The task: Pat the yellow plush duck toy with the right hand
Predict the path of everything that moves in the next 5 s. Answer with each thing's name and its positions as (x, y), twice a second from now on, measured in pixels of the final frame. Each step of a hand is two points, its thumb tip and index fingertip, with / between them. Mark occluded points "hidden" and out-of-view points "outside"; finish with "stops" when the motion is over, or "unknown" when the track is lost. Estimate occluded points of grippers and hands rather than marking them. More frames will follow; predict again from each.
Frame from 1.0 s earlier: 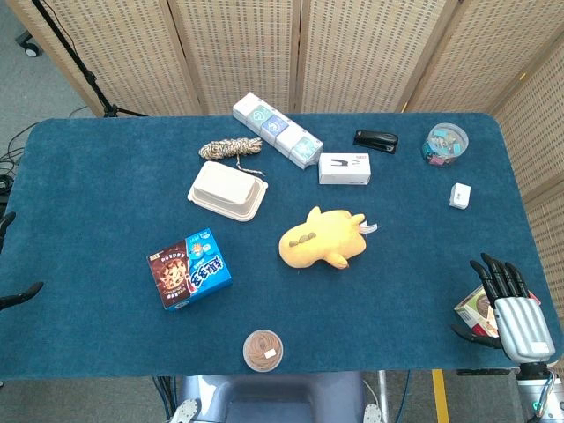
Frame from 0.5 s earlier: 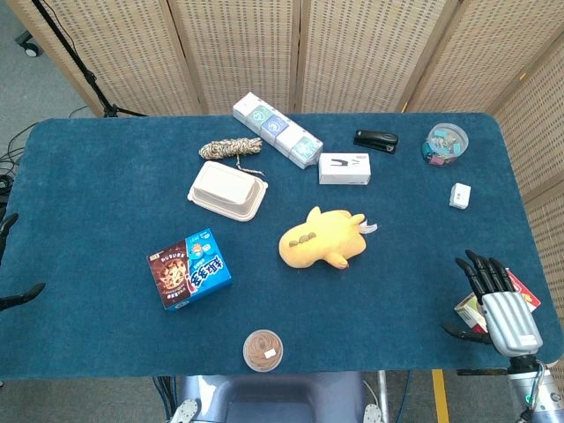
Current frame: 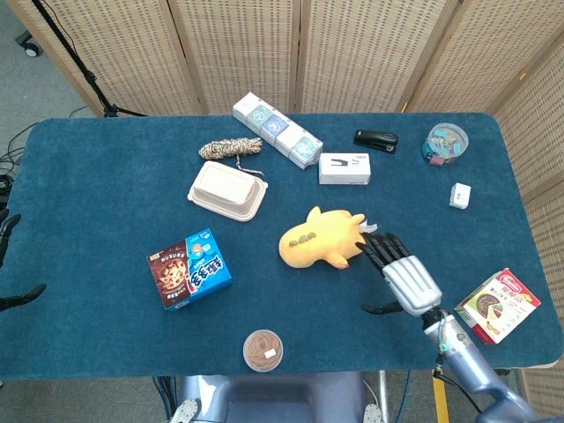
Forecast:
left robot hand: (46, 285)/(20, 214) (44, 285)/(19, 214) (41, 284)/(14, 213) (38, 285)/(10, 214) (37, 286)/(9, 215) (40, 286)/(13, 216) (39, 286)/(13, 217) (40, 288)/(14, 217) (44, 289)/(21, 219) stops
right robot hand: (362, 307)/(356, 243) (292, 299)/(278, 238) (260, 277)/(245, 220) (260, 265)/(244, 211) (271, 259)/(267, 204) (278, 239)/(290, 193) (254, 252)/(266, 202) (234, 267)/(241, 214) (255, 253)/(269, 205) (281, 239)/(296, 195) (258, 256)/(269, 205)

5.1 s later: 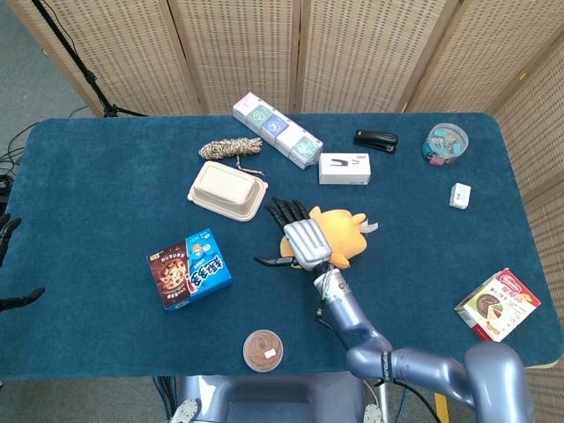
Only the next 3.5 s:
left robot hand: (45, 288)/(21, 219) (44, 288)/(20, 218) (43, 288)/(19, 218) (46, 289)/(24, 219) (47, 290)/(24, 220) (45, 292)/(22, 220) (42, 297)/(19, 227) (44, 305)/(20, 235)
right robot hand: (255, 258)/(265, 206) (245, 269)/(252, 214) (248, 259)/(259, 207) (278, 242)/(294, 197) (287, 240)/(303, 195) (272, 254)/(285, 203) (322, 261)/(336, 204) (413, 289)/(435, 225)

